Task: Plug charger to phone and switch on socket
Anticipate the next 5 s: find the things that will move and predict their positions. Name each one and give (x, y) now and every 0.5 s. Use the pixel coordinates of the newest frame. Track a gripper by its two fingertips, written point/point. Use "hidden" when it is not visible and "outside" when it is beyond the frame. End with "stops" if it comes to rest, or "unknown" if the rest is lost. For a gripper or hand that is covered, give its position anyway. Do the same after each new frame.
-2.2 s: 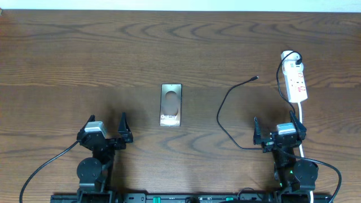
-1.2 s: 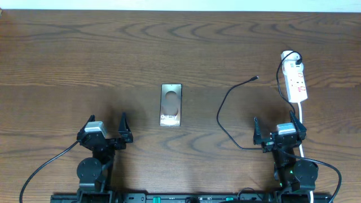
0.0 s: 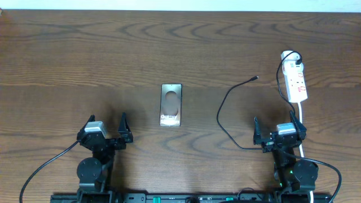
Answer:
robot's left gripper: (94, 116)/(123, 114) (96, 116)/(125, 114) (103, 115)/(131, 116) (103, 98)/(134, 98) (126, 88)/(156, 88) (143, 91)/(170, 92) (150, 98)/(176, 97) (156, 100)/(180, 100) (162, 101)/(187, 103) (161, 99)/(186, 101) (160, 97)/(185, 99)

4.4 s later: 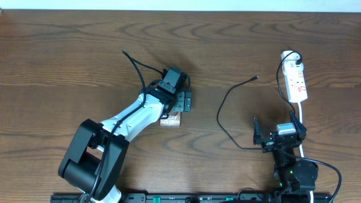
Galaxy smartphone: (171, 105) (171, 105) (171, 105) (171, 105) (170, 105) (170, 105) (175, 109) (175, 111) (174, 113) (173, 112) (171, 113)
robot's left gripper: (162, 99)/(186, 101) (161, 97)/(185, 99) (159, 100)/(183, 103) (159, 99)/(183, 101) (161, 101)/(181, 103) (161, 101)/(180, 103) (166, 103)/(185, 104) (172, 106)/(190, 107) (167, 107)/(186, 108) (164, 106)/(183, 108) (162, 107)/(182, 109)

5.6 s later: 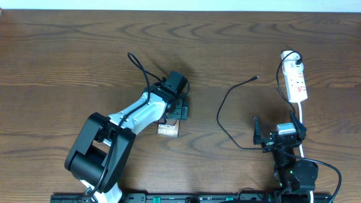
Galaxy smartphone: (170, 115) (169, 115) (168, 115) (179, 116) (187, 106) (196, 90) (203, 74) (203, 67) (201, 65) stops
robot's left gripper: (157, 111)/(182, 113) (158, 112)/(181, 114) (160, 112)/(178, 114) (172, 113)/(190, 114) (182, 107)/(197, 104) (194, 90)/(202, 84) (201, 74)/(206, 62) (199, 71)/(202, 54) (198, 70)/(200, 52) stops

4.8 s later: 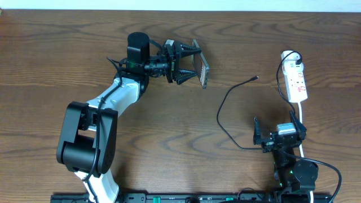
robot's right gripper: (256, 118)/(288, 112) (256, 118)/(288, 112) (255, 118)/(286, 112) (252, 117)/(271, 116) (244, 124)/(266, 120) (244, 131)/(269, 125) (236, 111)/(256, 97) (200, 95)/(223, 82) (195, 75)/(216, 68) (190, 73)/(201, 68) (198, 70)/(200, 69)

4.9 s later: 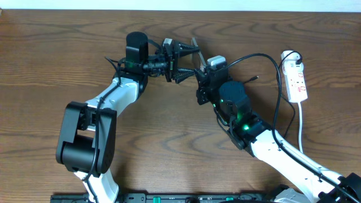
Galaxy smartphone: (200, 63) (199, 62) (200, 64) (223, 75) (233, 88) (235, 92) (228, 100) (190, 82) (202, 77) (201, 84) (189, 90)
robot's left gripper: (197, 68)/(199, 50) (196, 69)/(198, 48) (196, 70)/(200, 48) (198, 57)/(201, 42) (197, 47)/(200, 35) (170, 66)/(185, 54) (114, 97)/(142, 86) (93, 122)/(124, 109) (77, 144)/(107, 129) (89, 140)/(114, 124) (123, 118)/(137, 101)
robot's right gripper: (196, 70)/(200, 69) (200, 69)/(200, 69) (203, 70)/(203, 70) (228, 82)/(228, 82) (236, 95)/(236, 95) (238, 97)/(238, 97) (228, 102)/(228, 102) (195, 85)/(195, 85) (210, 78)/(210, 78) (215, 89)/(215, 89) (200, 95)/(200, 95)

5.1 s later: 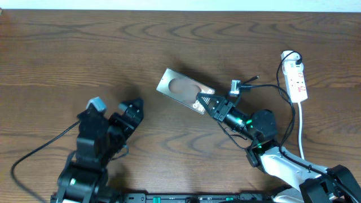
Galaxy smartphone: (186, 91) (184, 88) (181, 92) (179, 93) (178, 91) (179, 91) (152, 94) (154, 98) stops
robot's left gripper: (130, 115)/(142, 98) (162, 99)/(168, 84) (174, 90)/(178, 80) (176, 88)/(178, 84) (178, 85)/(178, 83) (179, 85)/(179, 84) (153, 89)/(153, 89) (154, 92)/(154, 92) stops
robot's right gripper: (198, 96)/(198, 96) (196, 94)/(196, 94) (191, 98)/(191, 98) (189, 99)/(189, 99) (189, 98)/(189, 98) (188, 96)/(184, 105) (186, 100)/(193, 110) (210, 90)/(231, 102) (237, 68)/(258, 82) (239, 76)/(255, 87) (241, 78)/(254, 89)

